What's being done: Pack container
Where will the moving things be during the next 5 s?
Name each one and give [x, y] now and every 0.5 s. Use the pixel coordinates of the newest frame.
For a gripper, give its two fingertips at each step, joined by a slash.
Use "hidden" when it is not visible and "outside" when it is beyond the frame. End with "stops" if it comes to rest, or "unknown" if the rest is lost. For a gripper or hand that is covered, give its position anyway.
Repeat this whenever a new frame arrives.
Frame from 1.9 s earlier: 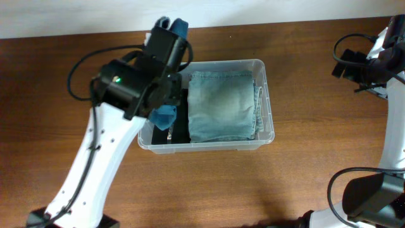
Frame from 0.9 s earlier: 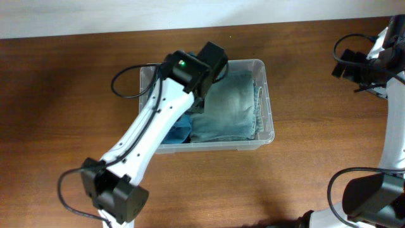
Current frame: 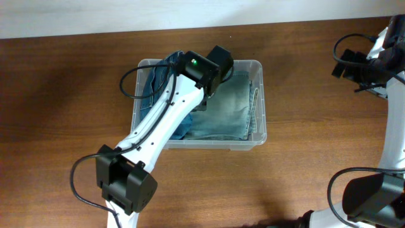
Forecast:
robot's left gripper: [173, 103]/[179, 104] [175, 102]/[198, 104] [188, 89]/[220, 95] [191, 69]/[191, 69] [195, 78]/[195, 78] [204, 83]/[204, 83] [194, 91]/[194, 91] [198, 91]/[198, 91] [192, 115]/[192, 115] [193, 121]/[193, 121] [196, 83]/[197, 83]

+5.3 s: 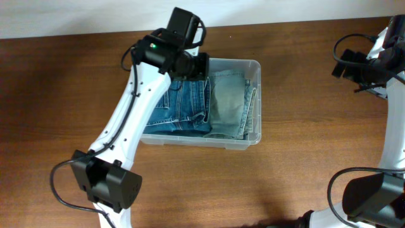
robot's left gripper: [202, 71]/[202, 71] [236, 82]/[236, 82] [239, 91]/[239, 91] [183, 58]/[185, 58] [87, 77]/[88, 77] [54, 111]/[56, 110] [60, 176]/[65, 174] [89, 179]/[118, 159] [92, 180]/[120, 160] [90, 163]/[116, 144] [92, 147]/[121, 137]

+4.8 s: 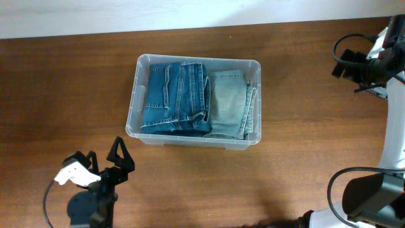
robot's left gripper: [94, 152]/[119, 138] [92, 144]/[126, 139] [94, 147]/[129, 143] [96, 149]/[131, 147] stops
robot's right gripper: [335, 70]/[367, 84] [335, 70]/[367, 84] [335, 70]/[367, 84] [335, 70]/[367, 84] [335, 70]/[367, 84] [335, 70]/[367, 84] [332, 65]/[366, 79] [291, 84]/[334, 80] [308, 152]/[350, 144] [290, 149]/[326, 142] [280, 132]/[313, 125]

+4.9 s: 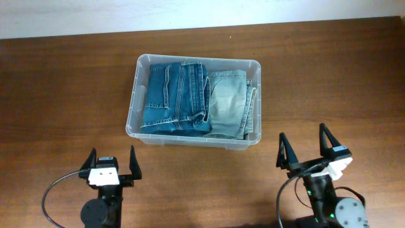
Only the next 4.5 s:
robot's right gripper: [282, 132]/[315, 125] [284, 130]/[317, 125] [279, 134]/[310, 131] [277, 137]/[309, 133] stops

